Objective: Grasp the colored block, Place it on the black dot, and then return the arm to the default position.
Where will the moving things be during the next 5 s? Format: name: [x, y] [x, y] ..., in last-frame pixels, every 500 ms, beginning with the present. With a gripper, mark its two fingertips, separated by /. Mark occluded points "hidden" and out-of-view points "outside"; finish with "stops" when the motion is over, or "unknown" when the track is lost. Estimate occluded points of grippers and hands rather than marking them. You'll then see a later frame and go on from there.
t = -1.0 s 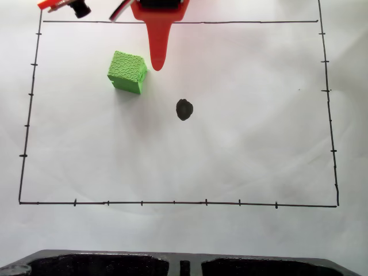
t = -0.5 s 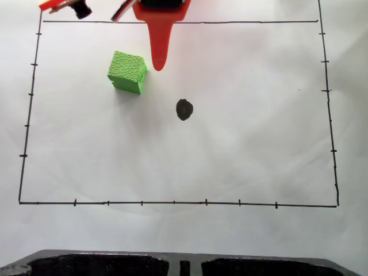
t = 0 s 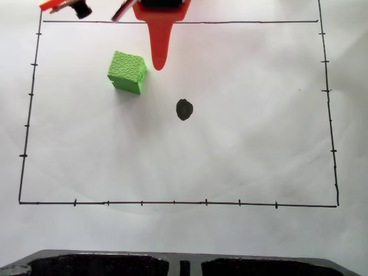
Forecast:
green block: [128, 72] [128, 72] [128, 72] [128, 72] [128, 72] [128, 72] [128, 72] [128, 72] [129, 74] [166, 110] [184, 106]
orange robot gripper: [159, 70]/[159, 66] [147, 66]/[147, 62] [135, 62]/[135, 59] [125, 67]/[127, 57] [118, 84]/[124, 57] [110, 101]/[120, 58] [119, 99]/[128, 58] [121, 90]/[129, 63] [122, 90]/[130, 63] [159, 126]/[163, 97] [180, 122]/[181, 95]

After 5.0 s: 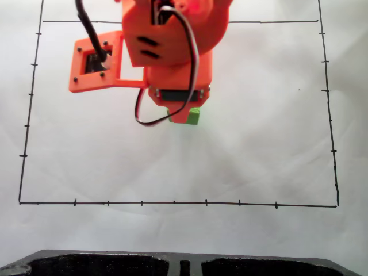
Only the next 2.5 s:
orange robot gripper: [180, 122]/[181, 95] [179, 125]/[181, 96] [192, 129]/[185, 87] [182, 97]/[156, 41] [172, 79]/[158, 47] [162, 61]/[159, 53]

